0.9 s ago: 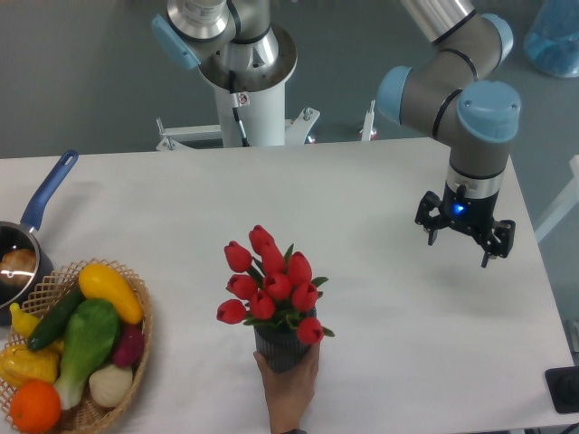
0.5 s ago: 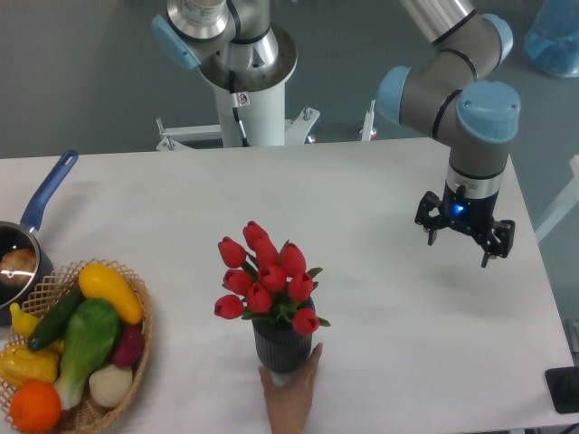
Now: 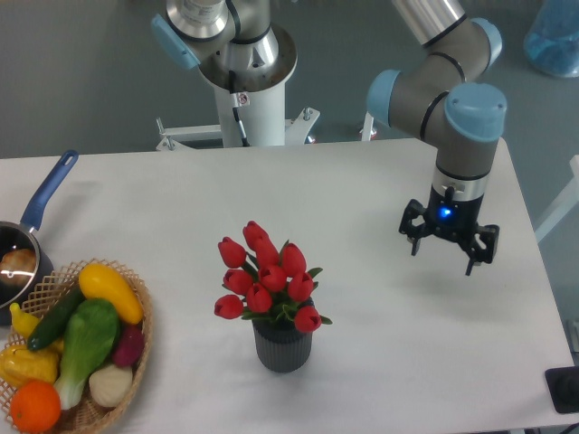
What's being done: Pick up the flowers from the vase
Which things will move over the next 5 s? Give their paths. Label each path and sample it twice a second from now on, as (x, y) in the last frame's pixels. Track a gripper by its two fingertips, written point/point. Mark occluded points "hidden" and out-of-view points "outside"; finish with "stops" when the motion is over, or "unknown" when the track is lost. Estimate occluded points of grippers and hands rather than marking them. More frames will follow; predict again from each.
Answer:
red tulip bouquet: (270, 282) (270, 282) (270, 282) (269, 282) (269, 282) (268, 282) (269, 284) (271, 288) (267, 272) (266, 243) (271, 214)
dark gray ribbed vase: (283, 335) (283, 335) (283, 335) (283, 335) (283, 335) (283, 335) (279, 331) (273, 325) stops
gripper: (469, 267)/(418, 250) (432, 274)/(382, 254) (387, 285)/(337, 259) (338, 292)/(292, 259) (301, 299)/(260, 262) (296, 304)/(255, 266) (278, 292)/(273, 288) (283, 287)/(283, 287) (276, 275)/(276, 275) (273, 248)/(273, 248) (276, 219)/(276, 219)

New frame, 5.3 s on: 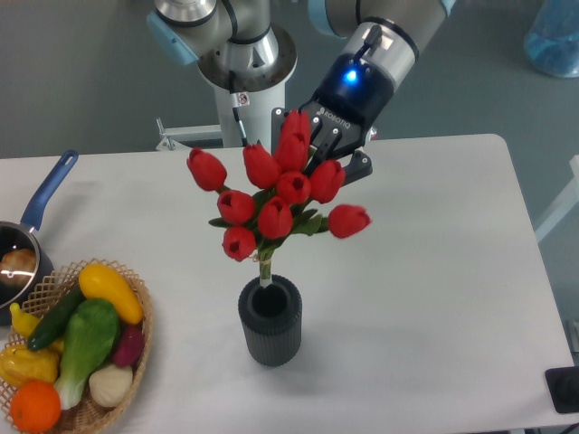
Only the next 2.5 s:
red tulip bouquet: (274, 197) (350, 191) (419, 196) (458, 235) (463, 256) (450, 278)
gripper: (277, 208)/(277, 208) (324, 192)/(324, 192) (408, 205)/(408, 205) (442, 229)/(442, 229) (453, 236)/(453, 235) (446, 249)/(444, 249)

